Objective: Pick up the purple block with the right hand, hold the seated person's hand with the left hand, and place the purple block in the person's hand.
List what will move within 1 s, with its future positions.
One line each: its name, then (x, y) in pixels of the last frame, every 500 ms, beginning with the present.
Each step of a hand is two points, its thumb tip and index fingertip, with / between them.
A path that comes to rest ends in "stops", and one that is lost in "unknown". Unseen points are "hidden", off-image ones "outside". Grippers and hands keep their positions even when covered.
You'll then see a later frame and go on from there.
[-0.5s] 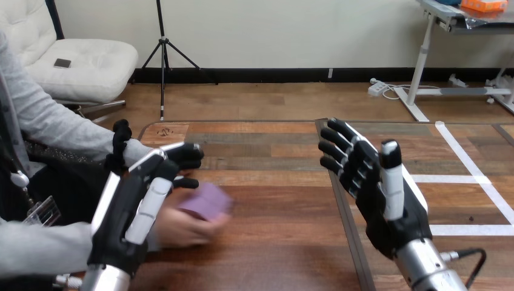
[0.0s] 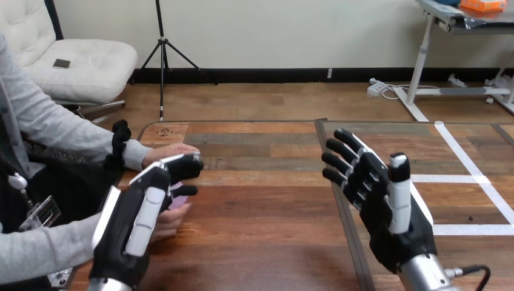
left robot hand: (160, 171)/(200, 161) (160, 187)/(198, 174) (157, 188)/(197, 175)
right robot hand: (399, 155)/(337, 131) (410, 167)/(344, 143) (415, 173)/(348, 148)

